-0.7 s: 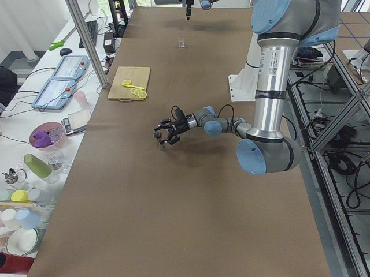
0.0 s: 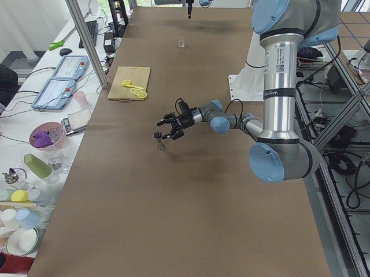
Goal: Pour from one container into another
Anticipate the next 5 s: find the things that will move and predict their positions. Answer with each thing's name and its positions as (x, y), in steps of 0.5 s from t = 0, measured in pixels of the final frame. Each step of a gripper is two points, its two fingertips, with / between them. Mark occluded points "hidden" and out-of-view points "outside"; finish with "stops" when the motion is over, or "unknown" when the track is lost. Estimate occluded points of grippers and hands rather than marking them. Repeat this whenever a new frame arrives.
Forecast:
robot's left gripper: (161, 136)/(157, 124) (157, 121)/(155, 111) (154, 105)/(157, 97) (152, 105)/(160, 98) (149, 114)/(159, 106) (140, 128)/(153, 119) (146, 160)/(158, 147) (162, 187)/(171, 169) (176, 199)/(181, 179) (183, 204)/(186, 183) (185, 208)/(187, 187)
robot's right gripper: (189, 19)/(190, 15) (192, 11)/(192, 6) (194, 8)/(194, 3) (195, 8)/(195, 4) (195, 7)/(195, 3) (194, 7)/(193, 3) stops

